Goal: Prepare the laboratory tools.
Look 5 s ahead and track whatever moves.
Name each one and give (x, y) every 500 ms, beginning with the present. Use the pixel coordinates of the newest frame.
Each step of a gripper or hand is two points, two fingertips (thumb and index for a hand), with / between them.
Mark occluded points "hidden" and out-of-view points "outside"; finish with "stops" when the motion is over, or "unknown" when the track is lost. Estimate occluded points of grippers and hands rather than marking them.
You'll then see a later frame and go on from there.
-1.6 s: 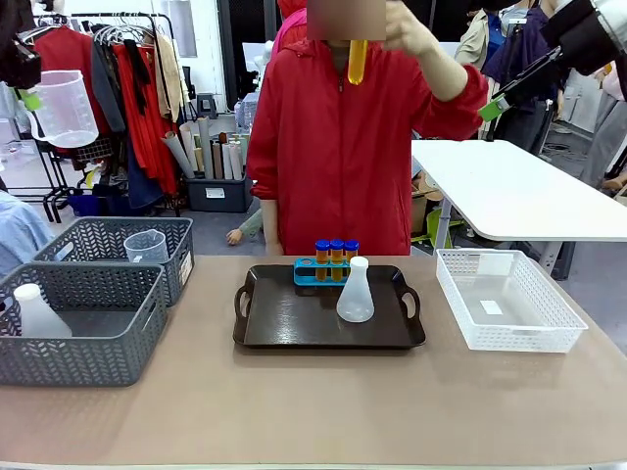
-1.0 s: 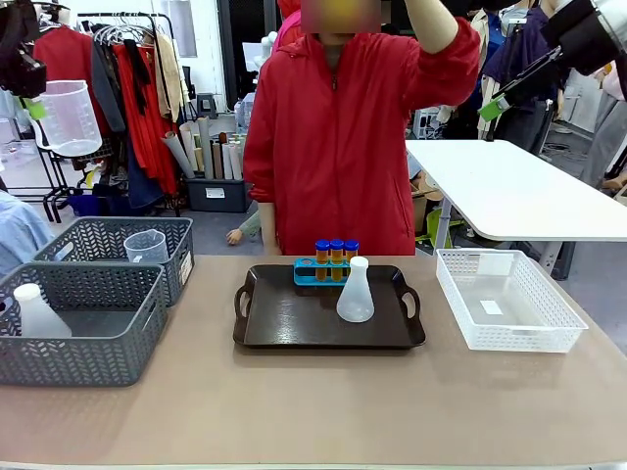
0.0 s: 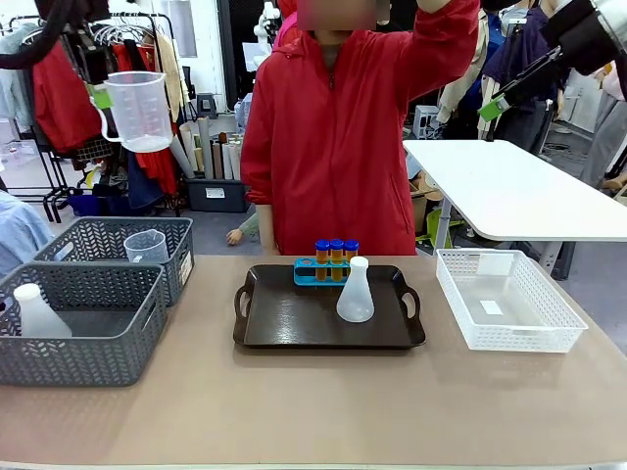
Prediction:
clear plastic measuring jug with handle: (138, 112) (177, 132) (205, 147) (208, 148) (198, 143) (193, 140) (198, 142) (217, 148) (239, 163) (267, 195) (290, 222)
blue-capped test tube of orange liquid: hidden hidden (325, 66) (308, 167) (307, 223) (307, 259) stops
human hand: outside outside outside (310, 145)/(305, 145) (308, 200)/(305, 205) (313, 222)/(316, 230) (347, 214)/(357, 216) outside outside outside outside
robot's left gripper: (110, 109)/(107, 107) (152, 132)/(151, 129) (180, 144)/(179, 141) (177, 140)/(177, 138) (166, 135)/(166, 133) (163, 134)/(162, 132) (163, 134)/(163, 132) (182, 137)/(182, 135) (210, 154)/(211, 152) (244, 192)/(245, 190) (265, 219)/(266, 216)

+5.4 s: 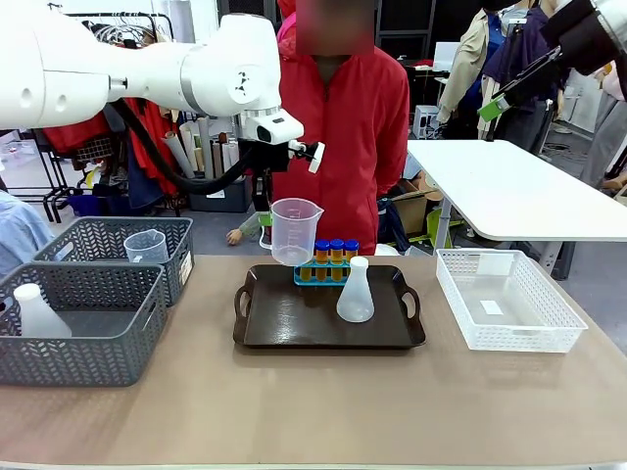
clear plastic measuring jug with handle: (293, 231) (295, 244) (294, 262) (291, 282) (291, 290) (293, 292) stops
robot's left gripper: (267, 225)/(268, 222) (269, 234)/(270, 230) (270, 257)/(271, 253) (266, 281)/(267, 277) (266, 286)/(267, 282) (268, 288)/(269, 285) (270, 288)/(271, 283) (269, 289)/(271, 273) (268, 280)/(271, 259) stops

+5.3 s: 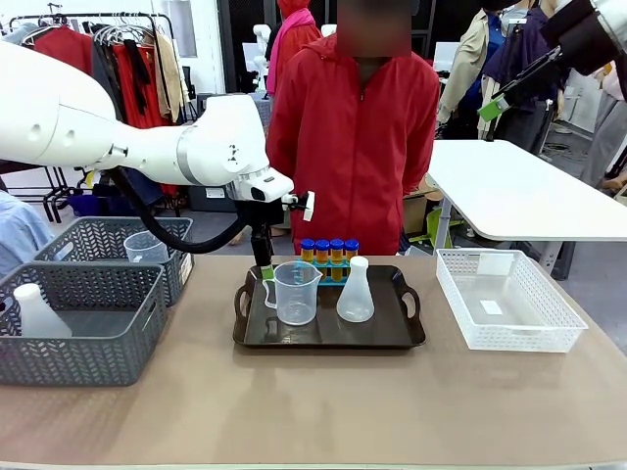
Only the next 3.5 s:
robot's left gripper: (269, 279)/(272, 258) (264, 238)/(265, 216) (245, 187)/(244, 167) (218, 149)/(219, 129) (200, 129)/(201, 113) (190, 122)/(190, 107) stops

